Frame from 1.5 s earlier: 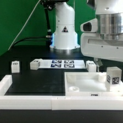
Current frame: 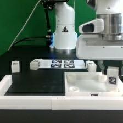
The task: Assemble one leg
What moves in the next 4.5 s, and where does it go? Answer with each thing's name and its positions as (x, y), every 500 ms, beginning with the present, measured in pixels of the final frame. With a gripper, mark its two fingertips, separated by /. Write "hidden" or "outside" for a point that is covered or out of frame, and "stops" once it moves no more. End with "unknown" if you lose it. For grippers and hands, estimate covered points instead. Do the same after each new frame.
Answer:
white table leg with markers: (112, 80) (113, 80) (113, 80) (114, 80) (114, 80) (114, 80) (114, 80) (107, 80) (100, 79) (98, 79)
white square tabletop: (94, 85) (94, 85) (94, 85) (94, 85) (94, 85) (94, 85) (94, 85) (89, 85) (84, 83) (82, 83)
gripper: (108, 74)/(119, 75) (109, 73)/(117, 76) (111, 73)/(116, 77) (106, 72)/outside (103, 75)/outside (104, 77)/outside (109, 76)/(119, 75) (106, 74)/(116, 75) (96, 73)/(105, 76) (92, 72)/(106, 77)

